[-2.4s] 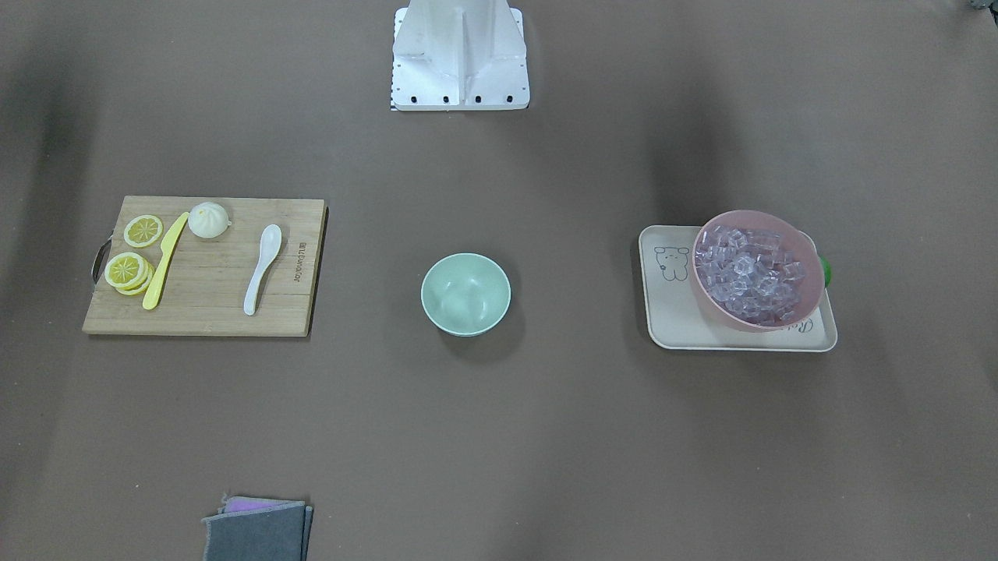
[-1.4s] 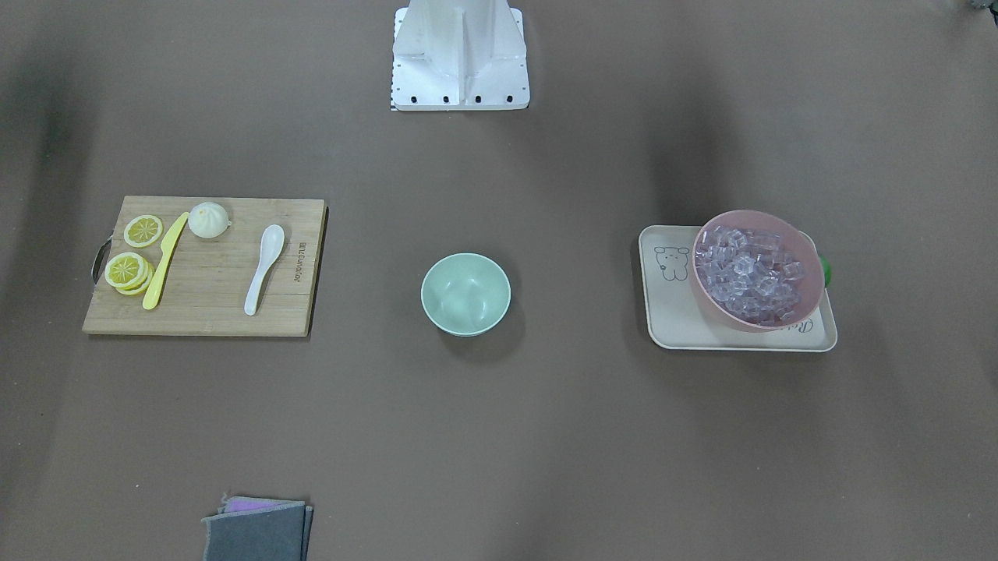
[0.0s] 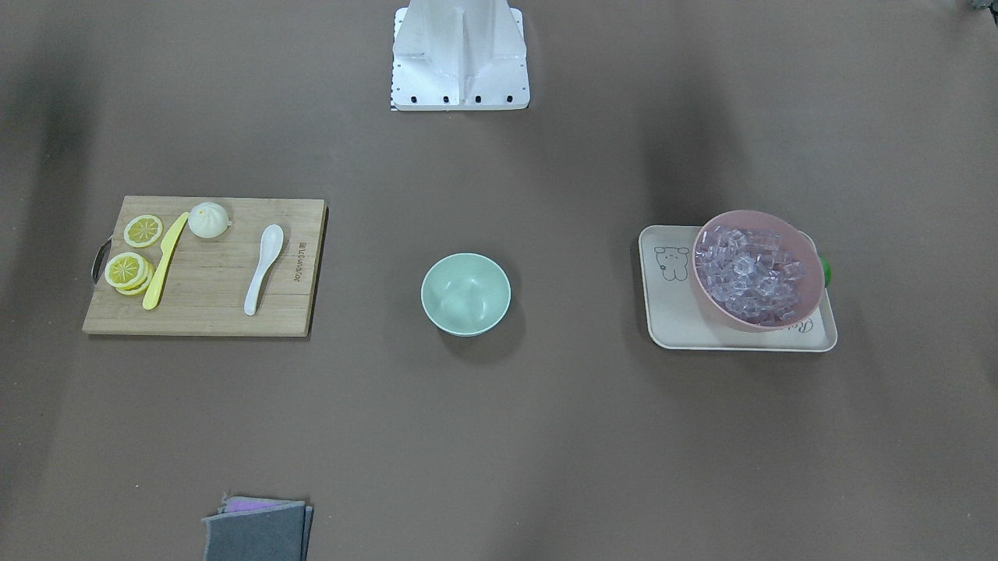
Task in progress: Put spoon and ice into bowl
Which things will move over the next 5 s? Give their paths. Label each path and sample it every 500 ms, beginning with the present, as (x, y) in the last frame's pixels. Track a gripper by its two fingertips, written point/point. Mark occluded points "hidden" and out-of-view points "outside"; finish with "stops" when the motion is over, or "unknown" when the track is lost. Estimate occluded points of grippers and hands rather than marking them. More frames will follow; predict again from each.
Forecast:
white ceramic spoon: (265, 265) (265, 265) (265, 265) (265, 265) (265, 265) (265, 265) (265, 265) (265, 265) (274, 265) (324, 263) (374, 262)
robot's left gripper: outside outside outside outside outside/(944, 204) (909, 254)/(852, 251) (837, 273)/(781, 273) (828, 269)/(772, 270) (827, 267)/(772, 268) (825, 269)/(770, 272) (783, 266)/(729, 267)
robot's right gripper: outside outside outside outside (102, 204)/(36, 208) (216, 228)/(160, 227) (261, 265)/(217, 263) (281, 281)/(242, 279) (276, 281)/(254, 280) (291, 280)/(281, 280) (373, 281)/(363, 279)

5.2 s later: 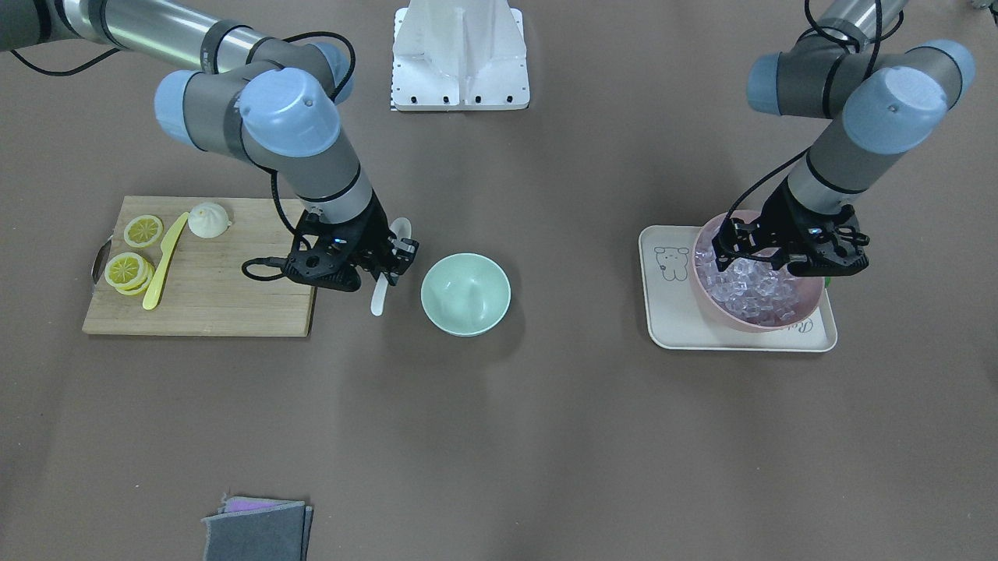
white ceramic spoon: (390, 262) (421, 263) (453, 264) (472, 270) (478, 279) (477, 293) (472, 311) stops
clear ice cube: (733, 243) hidden hidden hidden (733, 243) (733, 243) (733, 243) (730, 242) (726, 240) (721, 238) (678, 244)
robot's left gripper: (772, 266)/(721, 267) (752, 268)/(720, 268) (752, 266)/(730, 266) (748, 262)/(741, 262) (746, 257)/(746, 257) (771, 250)/(731, 250) (775, 249)/(731, 250) (768, 248)/(726, 249) (756, 245)/(720, 245) (749, 241)/(721, 241) (750, 235)/(722, 234)
robot's right gripper: (397, 281)/(387, 279) (450, 286)/(440, 284) (469, 285)/(460, 283) (474, 283)/(465, 281) (480, 298)/(471, 296) (482, 309)/(471, 307) (495, 314)/(451, 303) (454, 303)/(398, 289) (398, 294)/(340, 281) (377, 286)/(319, 273) (353, 280)/(293, 266)

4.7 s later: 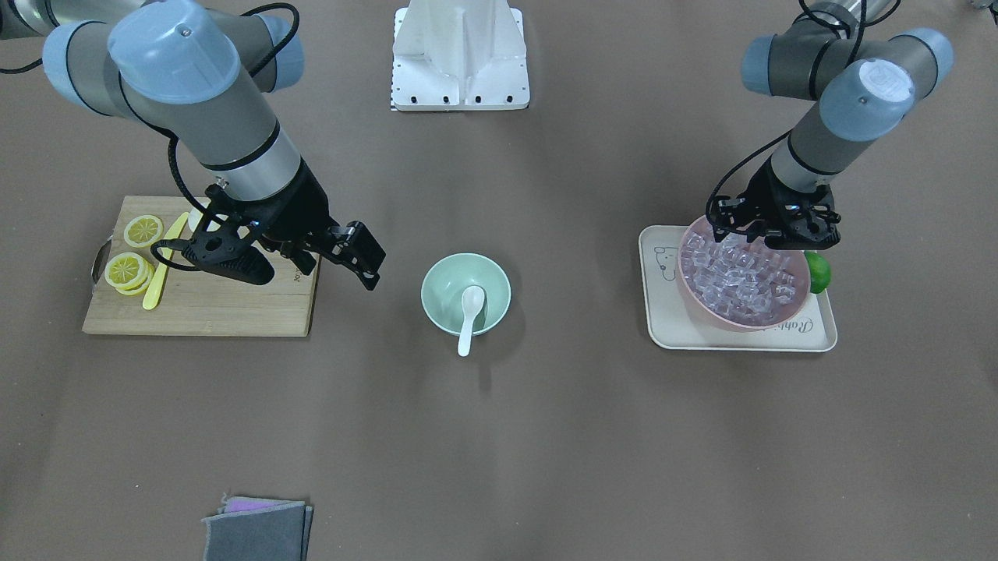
clear ice cube: (719, 237) (638, 251) (558, 266) (486, 281) (452, 298) stops
robot's left gripper: (747, 239)/(719, 239) (742, 238)/(714, 236) (634, 250)/(603, 247) (507, 284)/(476, 284) (510, 283)/(460, 280) (649, 254)/(590, 244) (873, 224)/(803, 210) outside outside stops
robot's right gripper: (372, 285)/(314, 271) (296, 270)/(234, 258) (113, 243)/(50, 241) (6, 227)/outside outside outside outside outside outside outside outside

